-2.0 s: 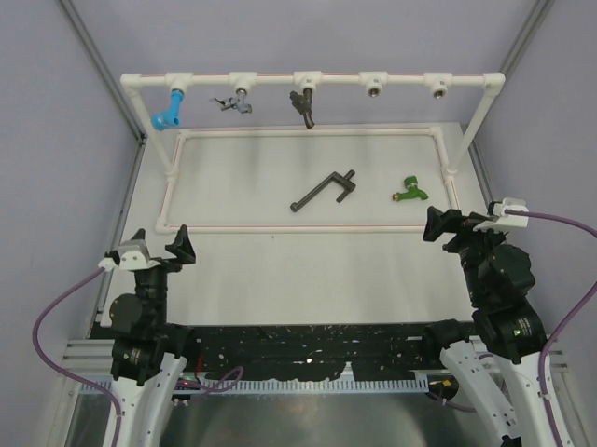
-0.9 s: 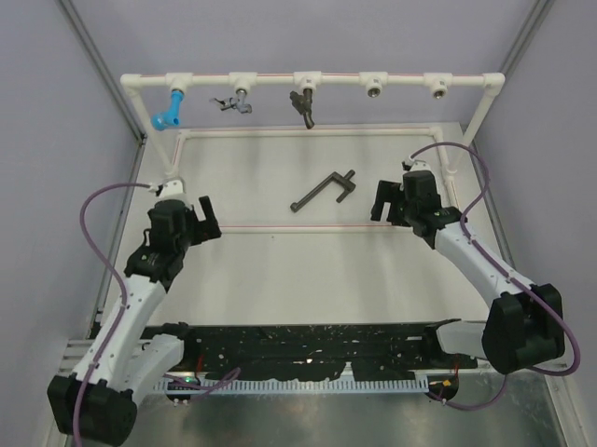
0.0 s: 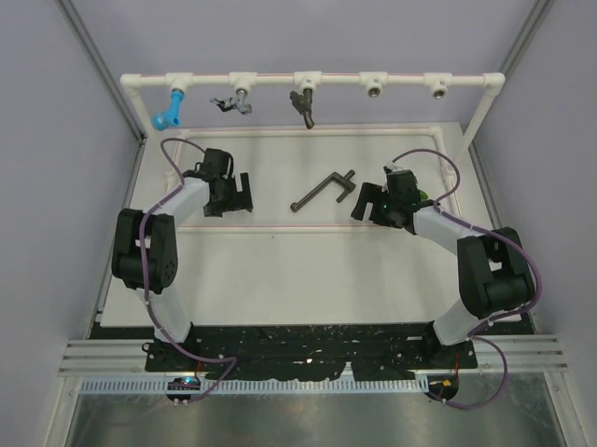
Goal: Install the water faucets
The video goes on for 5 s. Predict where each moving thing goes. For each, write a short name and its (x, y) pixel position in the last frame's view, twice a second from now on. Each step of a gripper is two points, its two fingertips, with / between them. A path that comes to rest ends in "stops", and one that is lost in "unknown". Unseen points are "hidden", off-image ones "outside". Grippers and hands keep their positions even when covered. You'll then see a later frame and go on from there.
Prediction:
white pipe frame with mounted faucets: (312, 153) (311, 158) (307, 173) stops
green faucet with chrome knob: (410, 191) (410, 191) (410, 191) (410, 191) (405, 194) (391, 202) (376, 211) (365, 220) (361, 229) (352, 229) (328, 226)
robot's left gripper: (223, 214)/(250, 209) (226, 232)/(252, 226) (229, 262)/(254, 251) (231, 265)/(255, 254) (246, 266)/(268, 259) (263, 264)/(285, 262) (294, 247)/(314, 248) (324, 236)/(342, 240) (342, 230)/(357, 236) (348, 236)/(352, 238) (310, 233)/(314, 235)
robot's right gripper: (353, 214)/(379, 220) (350, 218)/(375, 224) (369, 218)/(397, 226) (407, 180)/(427, 189) (404, 180)/(422, 185) (401, 195)/(413, 198) (381, 198)/(394, 201) (365, 210)/(377, 212) (357, 221)/(368, 223) (357, 222)/(369, 224) (354, 222)/(383, 213)

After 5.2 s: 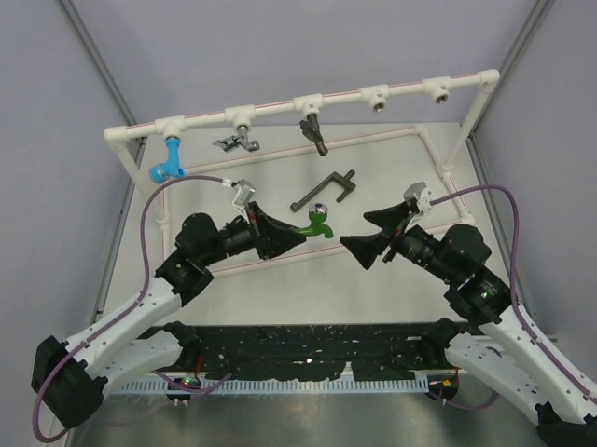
green faucet with chrome knob: (315, 224) (319, 228) (322, 230) (324, 231) (325, 231) (325, 228) (326, 226) (327, 227) (327, 226) (328, 223) (347, 209)
robot's left gripper: (302, 231)/(305, 235) (306, 233)/(307, 238) (309, 235)/(309, 241) (311, 236)/(311, 242) (311, 236)/(312, 243) (311, 233)/(311, 240) (313, 229)/(313, 236) (313, 229)/(313, 236) (315, 232)/(315, 239) (307, 224)/(311, 245) (177, 177)/(217, 186)
robot's right gripper: (341, 236)/(362, 214) (319, 253)/(325, 222) (319, 251)/(319, 223) (318, 247)/(318, 229) (318, 241)/(317, 231) (317, 239)/(317, 230) (318, 239)/(317, 226) (318, 242)/(317, 223) (318, 242)/(318, 220) (319, 235)/(319, 226) (338, 217)/(343, 209)

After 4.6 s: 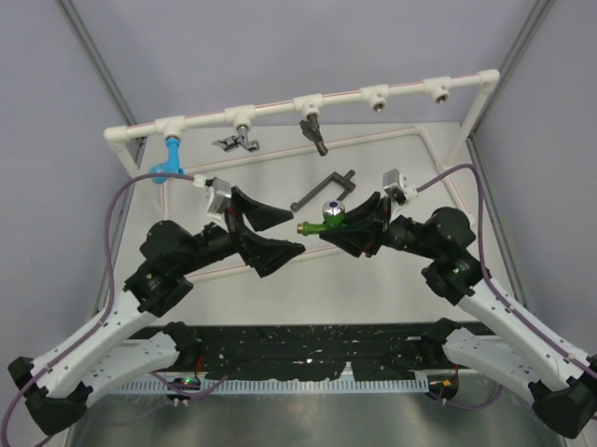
white pipe frame with mounted faucets: (305, 173) (305, 173) (305, 173) (305, 173) (305, 173) (305, 183) (305, 188) stops
green faucet with chrome knob: (328, 222) (355, 204) (371, 200) (377, 205) (380, 206) (381, 200) (389, 199) (398, 202) (399, 203) (394, 197) (391, 184)
robot's left gripper: (293, 214)/(304, 243) (136, 178)/(181, 175) (102, 197)/(137, 179) (120, 202)/(151, 188) (120, 172)/(140, 165) (129, 187)/(138, 185) (104, 218)/(135, 205) (62, 213)/(109, 195) (114, 149)/(162, 157) (144, 127)/(181, 124) (162, 140)/(194, 135)
robot's right gripper: (322, 232)/(323, 223) (346, 212)/(352, 205) (364, 206)/(372, 199) (368, 211)/(376, 203) (370, 211)/(378, 203) (375, 203)/(384, 196) (382, 201)/(391, 194) (392, 204)/(402, 196) (391, 203)/(401, 196) (387, 203)/(396, 195) (381, 194)/(390, 187)

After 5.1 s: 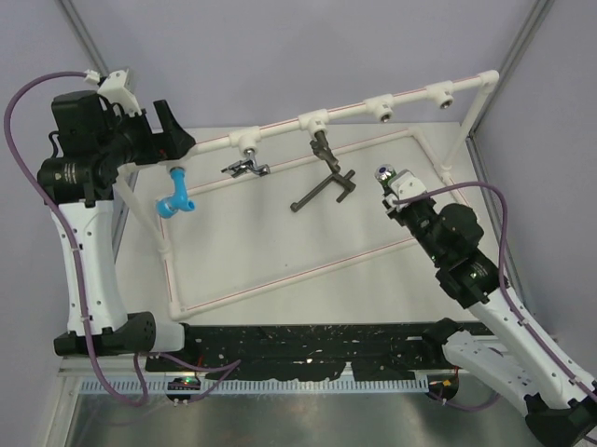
green faucet with chrome knob: (390, 181) (395, 157) (398, 144) (397, 141) (395, 140) (390, 138) (388, 137) (387, 132) (386, 130) (388, 127) (390, 122)
robot's left gripper: (162, 142)/(195, 138) (151, 153)/(188, 150) (103, 191)/(148, 179) (103, 236)/(141, 218) (105, 220)/(139, 201) (120, 213)/(142, 201) (129, 207)/(138, 203) stops
robot's right gripper: (386, 183)/(396, 177) (391, 157)/(401, 150) (400, 144)/(409, 138) (398, 142)/(408, 135) (400, 140)/(408, 134) (394, 135)/(400, 129) (393, 135)/(398, 129) (394, 131)/(398, 123) (392, 130)/(397, 122) (387, 129)/(394, 121) (382, 123)/(392, 117)

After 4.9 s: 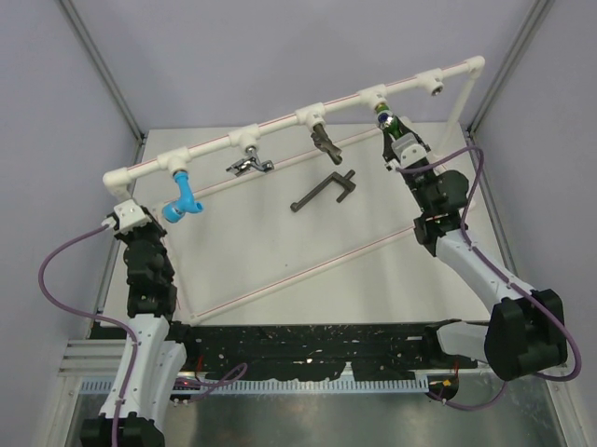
green faucet with chrome knob: (390, 122) (394, 120) (398, 120) (400, 122) (401, 124) stops
robot's right gripper: (382, 124)/(392, 118) (383, 124)/(393, 120) (386, 122)/(393, 123) (387, 121)/(390, 125) (389, 119)/(388, 125) (369, 124)/(369, 133) (373, 147)/(380, 157) (385, 175)/(424, 154) (395, 154)/(420, 125) (397, 133)/(416, 109) (394, 130)/(401, 122)

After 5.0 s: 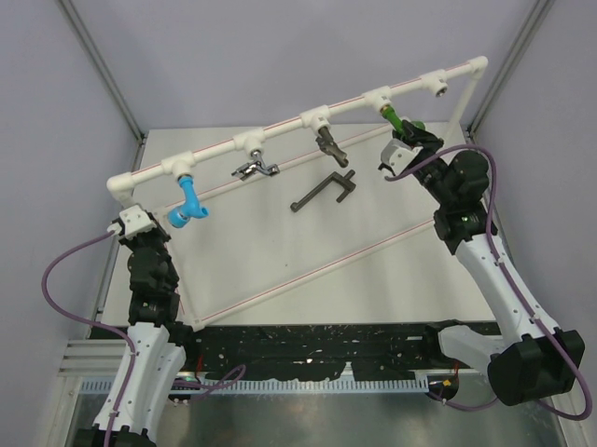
robot's right gripper: (394, 130)/(400, 122) (390, 126)/(400, 122) (394, 123)/(402, 124) (400, 121)/(401, 128) (392, 124)/(401, 139) (401, 151)/(443, 130) (407, 151)/(422, 118) (396, 137)/(399, 124) (389, 135)/(400, 129) (397, 127)/(402, 132) (398, 135)/(432, 138)

